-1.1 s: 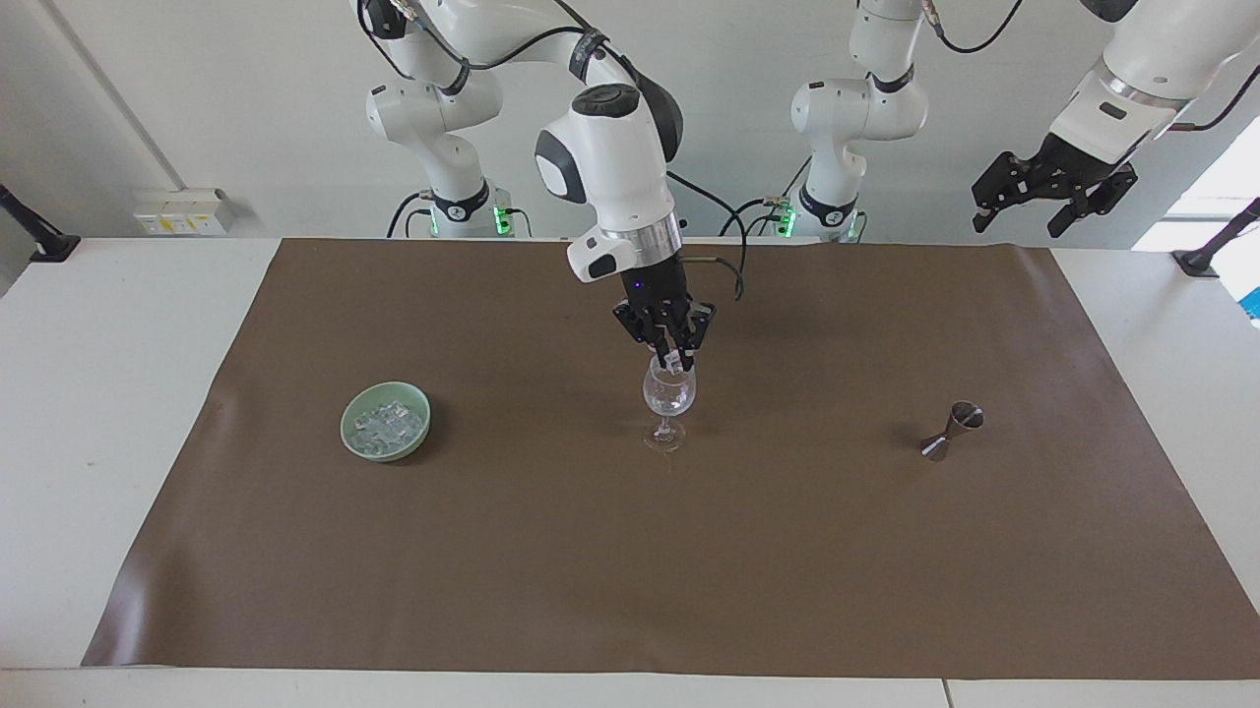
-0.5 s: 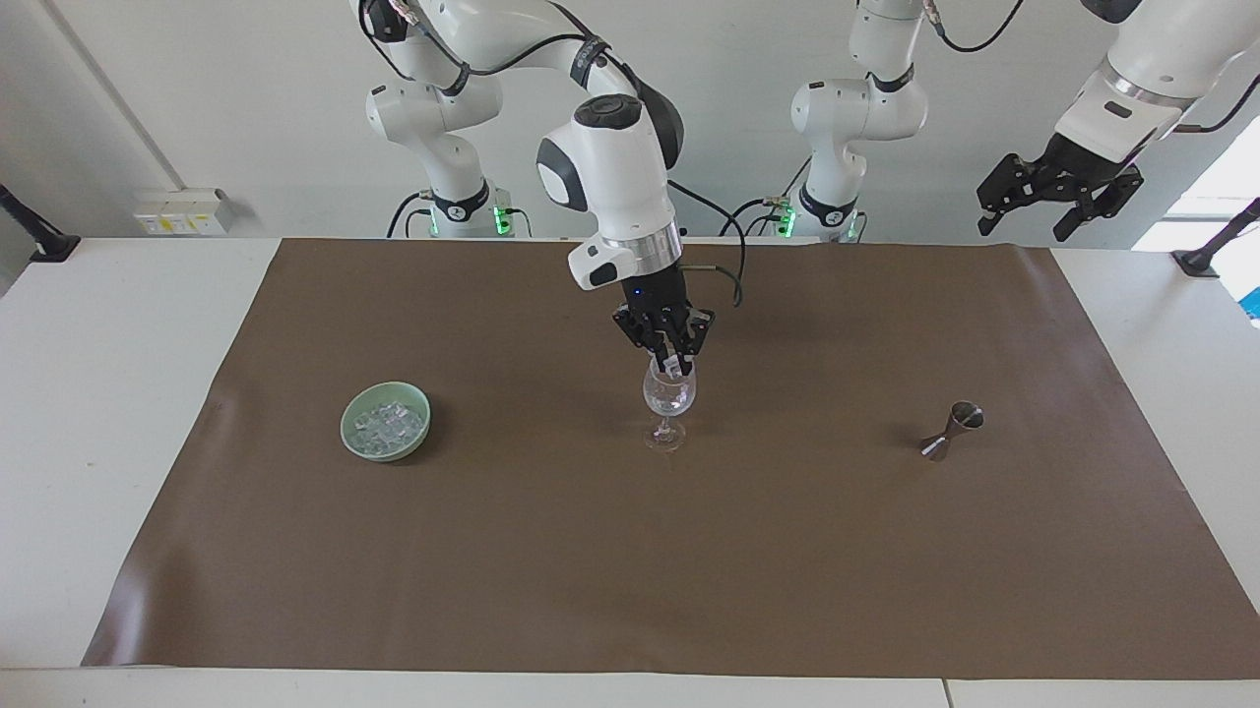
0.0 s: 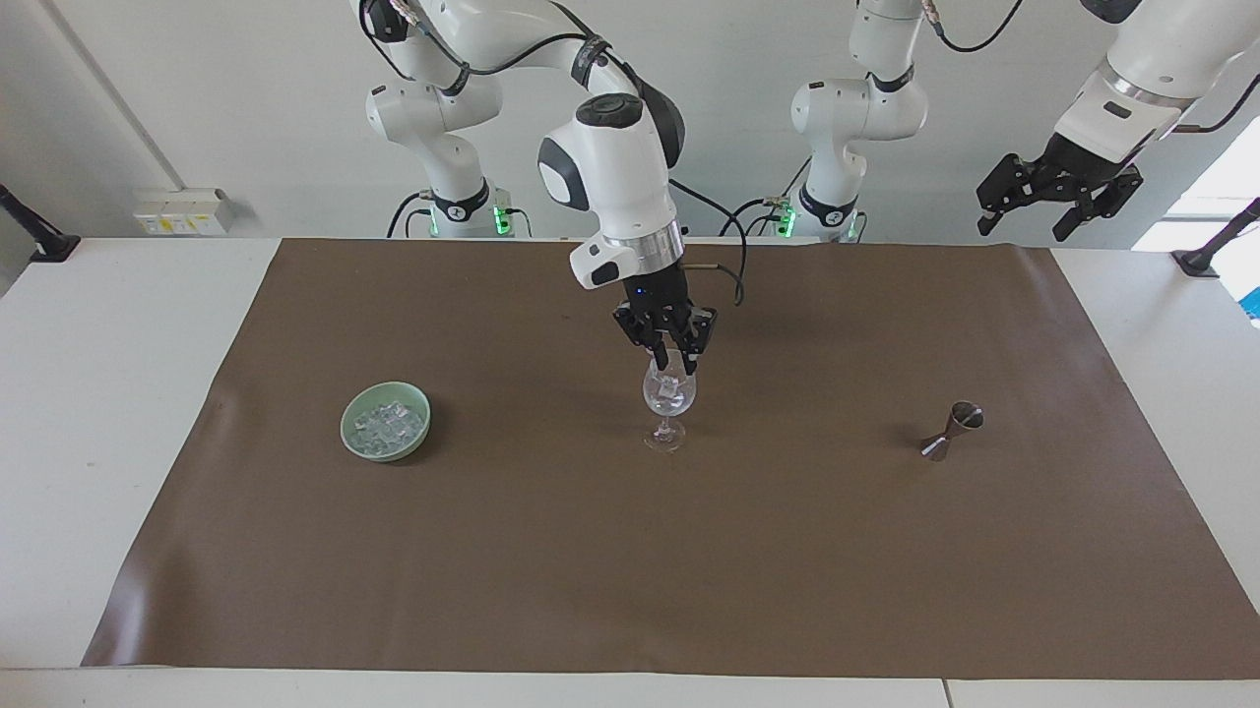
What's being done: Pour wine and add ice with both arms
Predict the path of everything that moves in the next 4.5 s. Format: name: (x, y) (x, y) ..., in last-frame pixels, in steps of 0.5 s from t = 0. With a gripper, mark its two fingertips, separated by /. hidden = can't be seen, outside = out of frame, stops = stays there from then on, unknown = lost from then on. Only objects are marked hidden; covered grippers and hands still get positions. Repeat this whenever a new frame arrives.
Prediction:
robot's right gripper: (663, 368)/(688, 372) (651, 362)/(702, 368) (573, 374)/(634, 385) (460, 347)/(524, 364) (399, 309)/(462, 326) (344, 297)/(409, 314) (271, 243)/(339, 253) (281, 251)/(347, 260) (280, 223)/(349, 231) (293, 232)/(361, 240)

